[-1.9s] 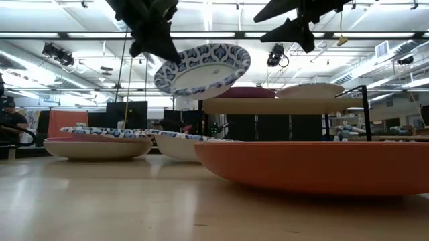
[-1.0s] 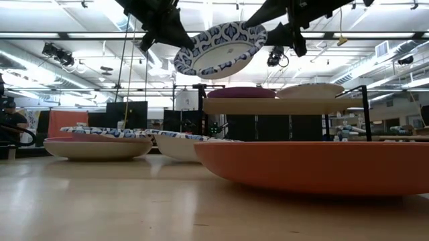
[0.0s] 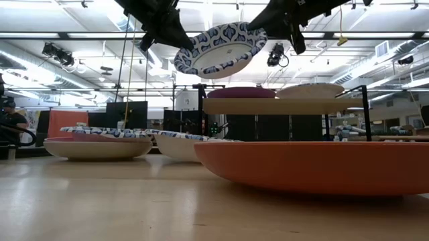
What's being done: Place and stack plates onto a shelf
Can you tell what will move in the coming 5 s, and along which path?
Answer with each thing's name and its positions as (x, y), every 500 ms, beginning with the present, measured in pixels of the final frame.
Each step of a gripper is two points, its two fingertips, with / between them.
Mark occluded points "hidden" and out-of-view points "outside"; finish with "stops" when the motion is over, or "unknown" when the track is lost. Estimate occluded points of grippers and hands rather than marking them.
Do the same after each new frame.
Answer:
blue-patterned paper plate: (221, 50) (218, 48) (221, 42) (239, 31) (273, 27) (302, 42) (306, 57) (310, 71) (307, 80) stops
robot's left gripper: (192, 48)/(192, 48) (192, 49)/(195, 45) (188, 39)/(191, 34) (173, 28)/(176, 22) (167, 30)/(170, 25) (167, 30)/(170, 25) (167, 30)/(170, 25) (167, 30)/(170, 25) (164, 34)/(167, 29) stops
robot's right gripper: (247, 29)/(249, 34) (247, 30)/(248, 33) (248, 31)/(250, 35) (264, 20)/(265, 23) (300, 17)/(301, 18) (328, 36)/(328, 37) (333, 51)/(334, 51) (337, 62)/(338, 63) (332, 71)/(333, 71) (332, 71)/(333, 72) (326, 66)/(332, 70)

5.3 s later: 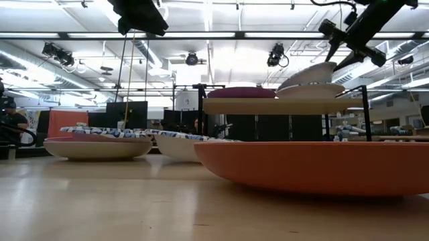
blue-patterned paper plate: (307, 78) (308, 79) (309, 83) (310, 88) stops
robot's left gripper: (164, 34)/(167, 29) (164, 34)/(167, 29) (164, 34)/(167, 29) (164, 34)/(167, 29) (164, 34)/(167, 29) (164, 34)/(167, 29) (164, 34)/(167, 29) (164, 34)/(167, 29) (156, 41)/(157, 36) (141, 65)/(136, 62) (148, 84)/(142, 82)
robot's right gripper: (323, 65)/(332, 71) (322, 66)/(335, 72) (337, 79)/(351, 82) (345, 85)/(360, 86) (349, 72)/(363, 76) (334, 46)/(344, 56) (311, 31)/(317, 44) (279, 11)/(283, 29) (267, 14)/(270, 33) (256, 25)/(261, 43) (255, 25)/(260, 43)

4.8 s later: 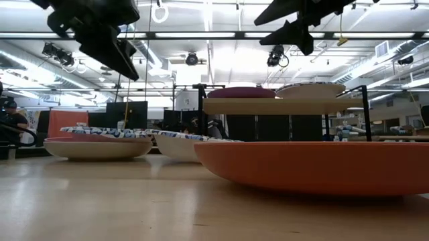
blue-patterned paper plate: (194, 145) (194, 145) (194, 145) (194, 145) (189, 144) (193, 137) (202, 127) (213, 107) (220, 89) (222, 76) (227, 64)
blue-patterned paper plate: (107, 137) (107, 137) (107, 137) (107, 137) (94, 135) (89, 135) stops
robot's left gripper: (137, 79)/(132, 76) (163, 101)/(150, 104) (166, 135)/(147, 146) (165, 138)/(155, 145) (162, 140)/(159, 142) (164, 139)/(162, 140) (183, 117)/(182, 118) (196, 98)/(195, 99) (199, 81)/(197, 82) (203, 69)/(202, 71) (209, 60)/(208, 62)
robot's right gripper: (255, 26)/(260, 44) (255, 24)/(259, 43) (255, 25)/(260, 43) (255, 25)/(260, 43) (255, 25)/(260, 43) (255, 25)/(260, 43) (255, 25)/(260, 43) (266, 64)/(277, 78) (270, 66)/(282, 82) (262, 56)/(273, 73) (262, 55)/(273, 72)

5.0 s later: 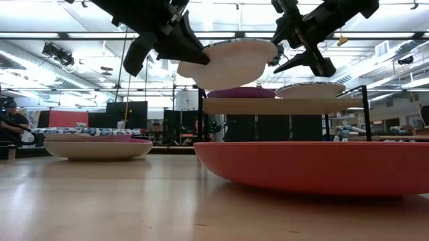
blue-patterned paper plate: (227, 64) (229, 64) (229, 64) (229, 65) (229, 66) (233, 60) (242, 49) (250, 38) (275, 40) (306, 46) (310, 57)
robot's left gripper: (209, 60)/(209, 61) (210, 58)/(210, 60) (210, 58)/(210, 60) (210, 58)/(210, 60) (210, 58)/(210, 60) (211, 55)/(209, 62) (213, 51)/(209, 63) stops
robot's right gripper: (262, 55)/(273, 72) (263, 58)/(270, 69) (265, 60)/(269, 67) (266, 62)/(268, 65) (267, 64)/(267, 64) (262, 60)/(262, 60) (262, 51)/(262, 51) (278, 28)/(278, 28) (312, 18)/(312, 18) (338, 28)/(338, 28) (340, 46)/(340, 46)

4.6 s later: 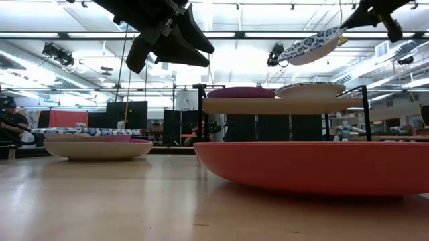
blue-patterned paper plate: (312, 47) (309, 60) (307, 73) (306, 79) (306, 80) (310, 80) (311, 80) (311, 80) (313, 85) stops
robot's right gripper: (340, 30)/(340, 30) (339, 50)/(339, 50) (334, 59)/(334, 59) (333, 66)/(333, 66) (332, 65)/(334, 67) (331, 62)/(337, 71) (327, 62)/(339, 73) (329, 68)/(342, 75) (338, 84)/(352, 86) (330, 73)/(343, 76) (318, 49)/(328, 55)

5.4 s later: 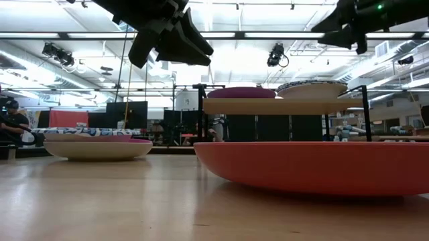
red-orange plastic plate: (328, 167) (328, 167) (328, 167) (328, 167) (328, 167) (333, 162) (343, 149) (346, 167) (302, 90) (214, 20) (172, 17)
robot's left gripper: (212, 53)/(210, 62) (212, 53)/(210, 62) (212, 53)/(210, 62) (212, 53)/(210, 62) (212, 53)/(210, 62) (212, 53)/(210, 62) (212, 53)/(210, 62) (207, 45)/(207, 50) (156, 16)/(151, 13) (76, 52)/(63, 46) (61, 59)/(46, 55)
robot's right gripper: (310, 32)/(317, 42) (296, 19)/(299, 33) (280, 19)/(281, 37) (282, 70)/(280, 83) (295, 128)/(293, 140) (310, 159)/(307, 169) (312, 163)/(310, 167) (306, 158)/(306, 159) (277, 129)/(277, 130) (222, 65)/(223, 67) (201, 51)/(202, 52)

